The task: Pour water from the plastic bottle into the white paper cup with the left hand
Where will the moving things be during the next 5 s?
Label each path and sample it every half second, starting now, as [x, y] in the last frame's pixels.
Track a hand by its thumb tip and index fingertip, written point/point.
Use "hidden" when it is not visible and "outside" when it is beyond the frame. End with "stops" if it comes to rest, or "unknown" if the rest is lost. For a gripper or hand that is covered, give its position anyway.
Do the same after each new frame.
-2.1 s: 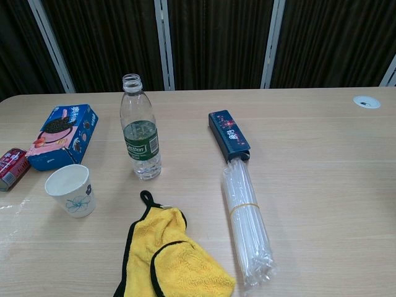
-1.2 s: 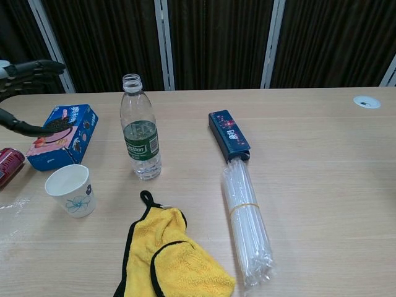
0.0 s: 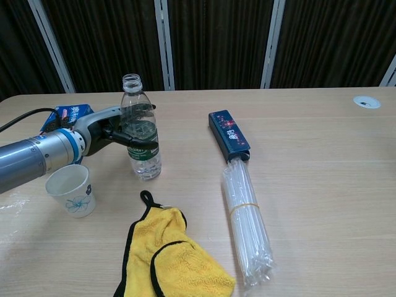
clear plastic bottle with green label: [140, 131] [145, 131] [145, 121] [103, 89] [23, 95] [8, 124] [13, 130] [22, 135] [22, 137] [17, 136] [17, 135]
left robot hand: [158, 145]/[155, 106] [166, 144]/[170, 121] [165, 123]/[165, 115] [125, 97]/[126, 87] [45, 112]/[51, 95] [29, 141]/[37, 114] [30, 151]/[42, 118] [35, 155]/[50, 124] [32, 155]/[48, 124] [26, 153]/[42, 122] [25, 152]/[44, 121]

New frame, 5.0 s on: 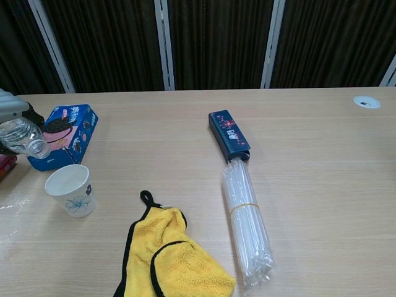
clear plastic bottle with green label: [17, 135] [20, 134] [21, 134] [24, 135] [25, 134] [27, 132] [40, 111] [83, 97] [122, 111] [135, 126] [137, 136]
left robot hand: [25, 152]/[44, 121] [25, 150]/[47, 119] [25, 149]/[49, 118] [27, 150]/[51, 118] [28, 149]/[53, 118] [34, 149]/[53, 116] [58, 127]/[66, 102] [105, 104]/[106, 92] [143, 114]/[143, 105] [156, 131]/[156, 117] [156, 142]/[157, 116]

